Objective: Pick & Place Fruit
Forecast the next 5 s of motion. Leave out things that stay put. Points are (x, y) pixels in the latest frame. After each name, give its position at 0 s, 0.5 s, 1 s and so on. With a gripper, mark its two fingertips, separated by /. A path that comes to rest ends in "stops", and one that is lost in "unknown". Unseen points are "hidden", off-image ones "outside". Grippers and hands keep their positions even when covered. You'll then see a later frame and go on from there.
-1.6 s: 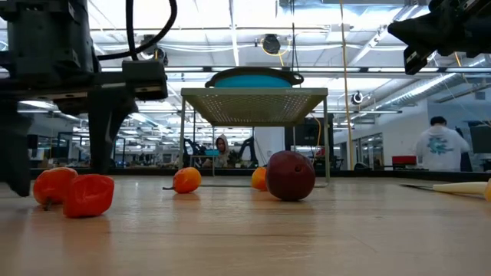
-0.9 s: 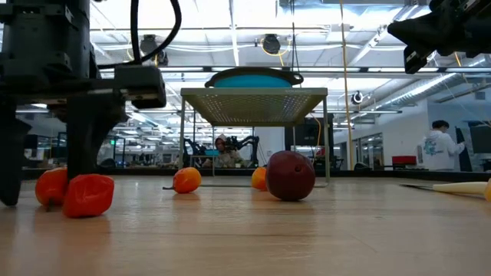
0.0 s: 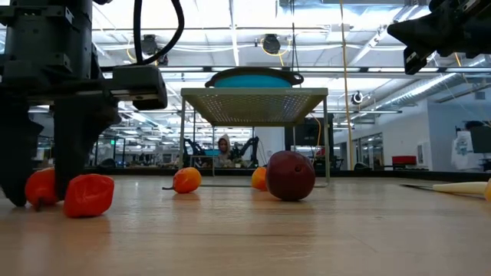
red habanero pepper: (47, 188) (90, 132) (135, 75) (182, 11) hidden hidden (207, 1) (207, 2) (207, 4) (205, 9) (202, 22)
robot's left gripper: (26, 205)/(63, 200) (61, 181)/(84, 177) (138, 76)/(152, 67) (186, 16)/(193, 5) outside outside (213, 5)/outside outside outside (210, 17)/(213, 14) (207, 26)/(210, 21)

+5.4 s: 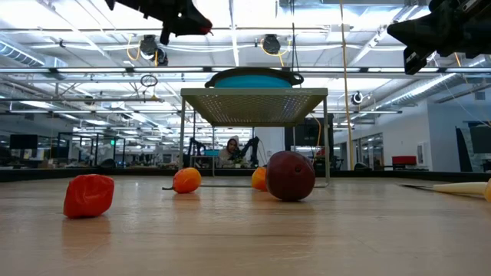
red habanero pepper: (203, 26) (212, 44) (221, 48) (230, 52) (239, 57) (245, 61) (244, 62) hidden hidden hidden hidden
robot's left gripper: (210, 30)/(213, 25) (218, 47)/(221, 43) (234, 50)/(236, 47) (239, 57)/(241, 54) (245, 69)/(247, 66) (249, 66)/(251, 62) (247, 68)/(250, 65) (247, 71)/(250, 68) (245, 72)/(249, 69) (247, 83)/(251, 80) (246, 85)/(252, 81)

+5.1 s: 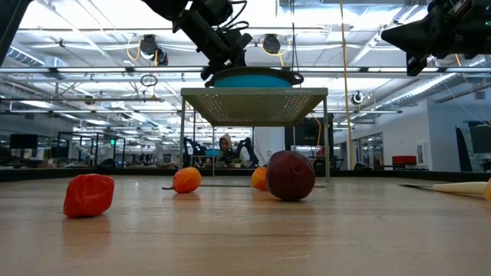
robot's left gripper: (244, 86)/(252, 81) (237, 64)/(248, 56) (219, 11)/outside outside outside outside outside outside outside (123, 9)/(123, 9) (108, 12)/(108, 11)
robot's right gripper: (382, 37)/(382, 37) (382, 37)/(382, 37) (382, 37)/(382, 37) (382, 37)/(382, 37) (382, 37)/(382, 37) (382, 35)/(382, 35) (367, 27)/(367, 27) (353, 17)/(353, 17) outside outside outside

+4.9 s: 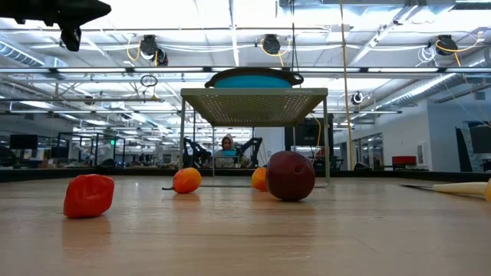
robot's left gripper: (111, 10)/(111, 9) (101, 11)/(101, 10) (110, 19)/(110, 18) (111, 26)/(111, 25) (110, 38)/(110, 37) (110, 38)/(110, 37) (110, 40)/(110, 39) (110, 41)/(109, 41) (111, 43)/(110, 42) stops
robot's right gripper: outside outside outside outside/(264, 6) (300, 67)/(279, 88) (297, 78)/(273, 95) (295, 75)/(274, 95) (294, 76)/(270, 97) (314, 103)/(279, 124) (308, 118)/(275, 136) (306, 143)/(274, 151)

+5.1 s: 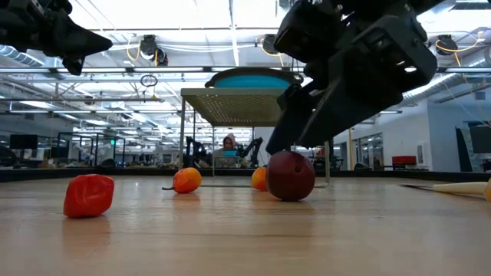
dark red plum: (290, 176) (290, 176) (290, 176) (291, 169) (294, 143) hidden hidden hidden hidden hidden hidden
robot's right gripper: (301, 143)/(271, 151) (302, 152)/(272, 158) (292, 195)/(265, 193) (291, 197)/(269, 195) (292, 135)/(275, 145) (280, 8)/(270, 41) outside outside outside outside outside

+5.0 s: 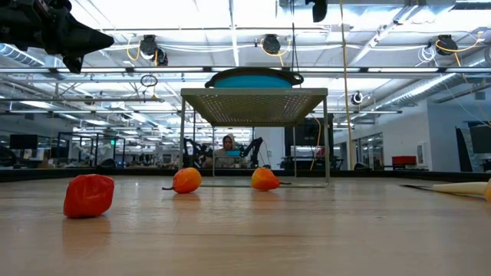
dark red plum: hidden hidden hidden hidden hidden hidden (279, 5) (266, 19) (253, 47) hidden hidden
robot's right gripper: outside outside outside outside outside outside outside/(271, 8) (256, 12)/(260, 25) (242, 43)/(247, 53) (240, 74)/(246, 82) (243, 78)/(249, 87)

